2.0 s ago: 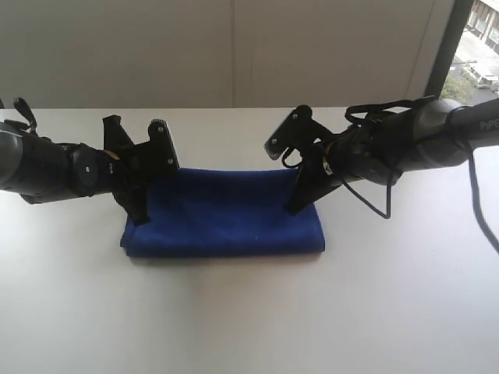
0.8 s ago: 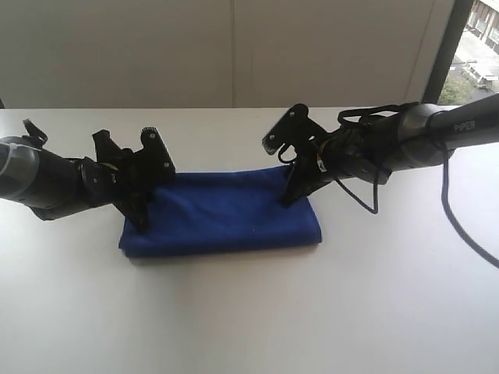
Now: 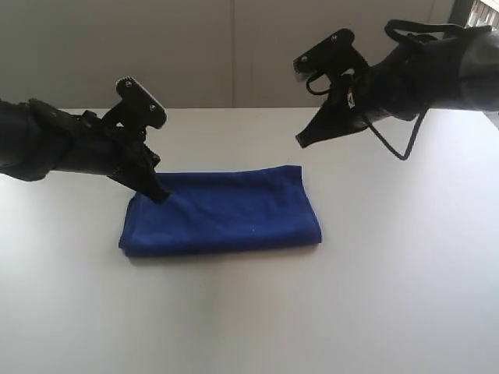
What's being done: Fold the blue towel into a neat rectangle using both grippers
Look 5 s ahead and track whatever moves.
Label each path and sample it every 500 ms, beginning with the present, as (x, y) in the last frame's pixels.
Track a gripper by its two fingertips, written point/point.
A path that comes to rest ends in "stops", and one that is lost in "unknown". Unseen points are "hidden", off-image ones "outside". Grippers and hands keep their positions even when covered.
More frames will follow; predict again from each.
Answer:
blue towel: (221, 213) (221, 213) (224, 216) (225, 217) (223, 221) (221, 225) stops
robot's left gripper: (147, 116)/(150, 118) (151, 174)/(153, 175) (141, 167)/(143, 168) (114, 156)/(116, 157) (109, 161)/(111, 161) (106, 143)/(108, 144) outside outside outside outside outside
robot's right gripper: (332, 123)/(333, 123) (289, 218)/(289, 218) (295, 244)/(295, 244) (227, 221)/(227, 221) (231, 248)/(231, 248) (227, 188)/(227, 188) (408, 21)/(408, 21) (480, 108)/(480, 108) (487, 116)/(487, 116) stops

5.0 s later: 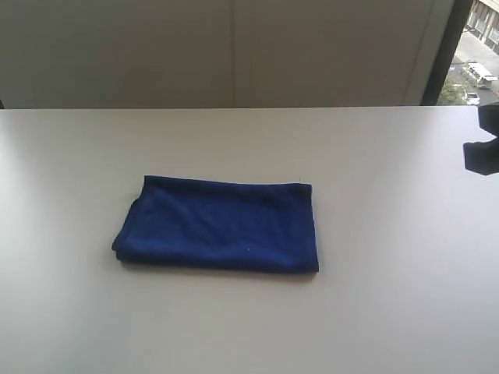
robot's right gripper: (488, 114)/(488, 114) (488, 114)/(488, 114) (488, 114)/(488, 114) (488, 114)/(488, 114) (488, 114)/(488, 114) (488, 114)/(488, 114) (488, 114)/(488, 114) (488, 114)/(488, 114) (489, 113)/(489, 113) outside outside

